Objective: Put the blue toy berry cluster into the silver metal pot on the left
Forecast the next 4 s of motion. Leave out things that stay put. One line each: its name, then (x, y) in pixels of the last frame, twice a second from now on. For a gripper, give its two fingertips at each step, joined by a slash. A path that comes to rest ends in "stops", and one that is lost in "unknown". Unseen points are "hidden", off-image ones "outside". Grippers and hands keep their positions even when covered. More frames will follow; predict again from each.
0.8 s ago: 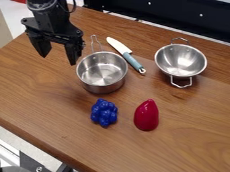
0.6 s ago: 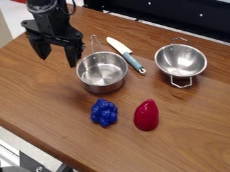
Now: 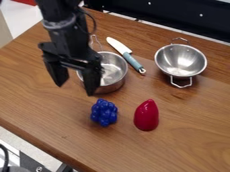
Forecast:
blue toy berry cluster: (104, 113) (104, 113) (104, 113) (104, 113) (97, 97) (90, 72) (92, 48) (95, 58) (97, 64)
black robot gripper: (60, 86)/(90, 95) (85, 103)/(116, 113) (86, 108)/(116, 119) (87, 112)/(117, 124) (80, 97)/(111, 108) (73, 74)/(104, 81) (76, 54)/(106, 56) (80, 63)/(109, 66) (82, 69)/(110, 72)

